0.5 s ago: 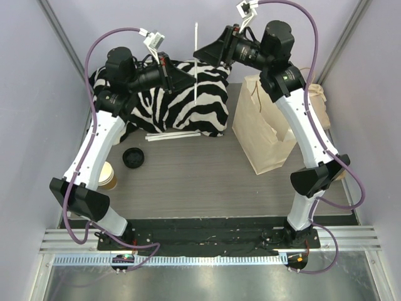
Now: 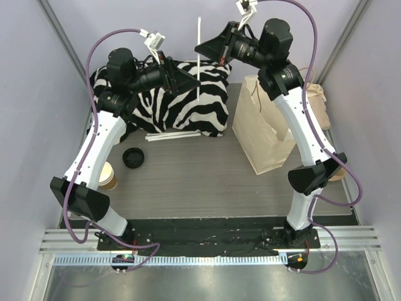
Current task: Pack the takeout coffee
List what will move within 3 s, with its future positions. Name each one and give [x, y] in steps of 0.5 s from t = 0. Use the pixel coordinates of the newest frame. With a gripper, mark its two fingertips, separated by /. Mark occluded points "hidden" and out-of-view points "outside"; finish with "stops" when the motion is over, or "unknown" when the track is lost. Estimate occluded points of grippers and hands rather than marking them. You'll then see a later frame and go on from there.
white wrapped straw: [199, 60] [256, 60] [284, 74] [270, 95] hidden hidden hidden
robot's left gripper: [193, 76]/[200, 82] [180, 72]/[191, 77] [181, 75]/[192, 80] [179, 82]/[191, 88] [177, 87]/[190, 91] [167, 87]/[182, 89] [134, 97]/[152, 96]
robot's right gripper: [197, 48]/[197, 48] [288, 20]/[288, 20] [278, 70]/[278, 70] [268, 91]/[268, 91] [262, 100]/[269, 98] [261, 63]/[285, 57] [210, 68]/[228, 57]

